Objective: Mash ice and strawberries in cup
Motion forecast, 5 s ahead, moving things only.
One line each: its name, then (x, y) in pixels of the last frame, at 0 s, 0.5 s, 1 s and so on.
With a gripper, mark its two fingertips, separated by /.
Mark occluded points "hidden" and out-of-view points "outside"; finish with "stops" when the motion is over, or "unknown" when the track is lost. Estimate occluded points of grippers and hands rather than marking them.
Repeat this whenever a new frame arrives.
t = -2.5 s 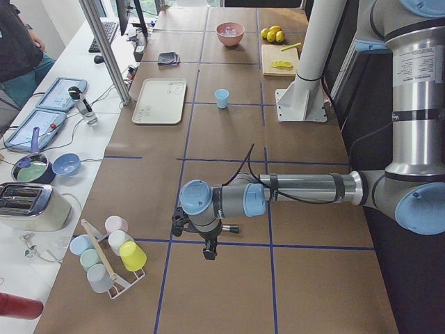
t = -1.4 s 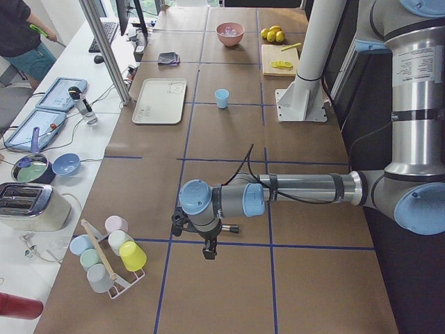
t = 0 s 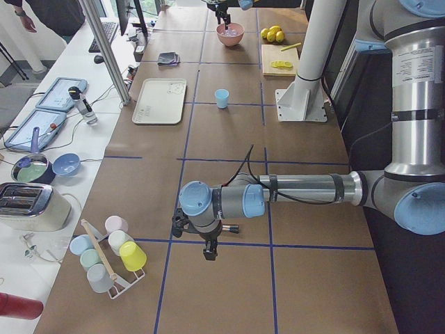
robot's right gripper: (227, 31)/(220, 26) (229, 34)/(223, 29) (231, 35)/(225, 31) (229, 35)/(226, 33) (228, 33)/(225, 32) (222, 28)/(219, 26) (214, 33)/(213, 31) (214, 52)/(214, 50) (217, 76)/(217, 73) (224, 89)/(224, 86) (225, 92)/(225, 85)

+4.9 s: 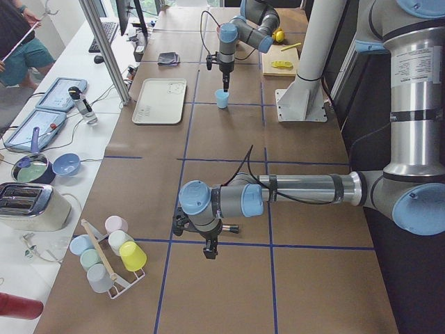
robot's right gripper: (225, 91)/(225, 87) (222, 91)/(222, 81) (213, 74)/(211, 65) (213, 49)/(209, 41) (221, 35)/(216, 29) (234, 29)/(229, 23) (235, 28)/(234, 22) (233, 30)/(234, 24) (234, 32)/(235, 27) (236, 35)/(235, 30) (236, 35)/(235, 30)

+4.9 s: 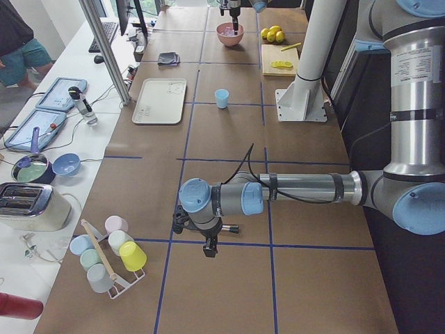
robot's right gripper: (236, 35)/(235, 30) (235, 33)/(235, 31) (230, 27)/(229, 25) (216, 29)/(216, 28) (214, 44)/(213, 42) (219, 69)/(218, 67) (222, 85)/(222, 82) (223, 92)/(223, 89) (225, 94)/(225, 89) (219, 90)/(219, 80) (205, 70)/(207, 62)

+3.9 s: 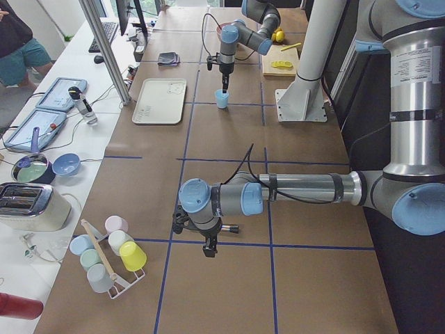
robot's right gripper: (224, 93)/(224, 89) (220, 91)/(221, 82) (207, 75)/(209, 66) (204, 44)/(205, 36) (217, 22)/(215, 15) (227, 22)/(225, 15) (230, 27)/(229, 20) (232, 31)/(230, 25) (231, 32)/(230, 27) stops

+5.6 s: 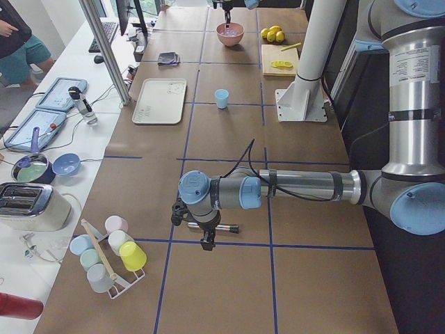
robot's left gripper: (213, 245)/(218, 221) (212, 244)/(218, 220) (212, 244)/(218, 220) (212, 244)/(218, 220) (212, 244)/(218, 220) (213, 245)/(218, 221) (213, 245)/(218, 221) (212, 243)/(217, 219) (208, 238)/(214, 215) (198, 233)/(207, 210) (191, 224)/(200, 203)
robot's right gripper: (228, 28)/(227, 26) (218, 30)/(218, 29) (212, 43)/(211, 41) (215, 64)/(215, 62) (220, 85)/(220, 82) (221, 91)/(222, 88) (221, 93)/(222, 84) (207, 78)/(209, 69) (202, 48)/(201, 40) (205, 23)/(203, 17) (214, 11)/(212, 5)

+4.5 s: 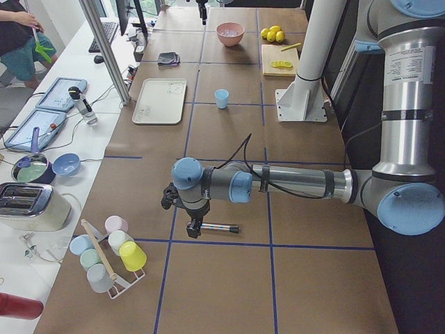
robot's left gripper: (198, 233)/(207, 211) (191, 225)/(201, 203) (188, 219)/(198, 198) (190, 217)/(200, 197) (193, 220)/(202, 200) (198, 222)/(205, 202) (197, 221)/(204, 201) (208, 201)/(213, 183) (218, 195)/(223, 179) (224, 195)/(228, 180) (225, 193)/(228, 184)
robot's right gripper: (205, 24)/(202, 18) (214, 12)/(212, 6) (226, 5)/outside (232, 3)/outside stops

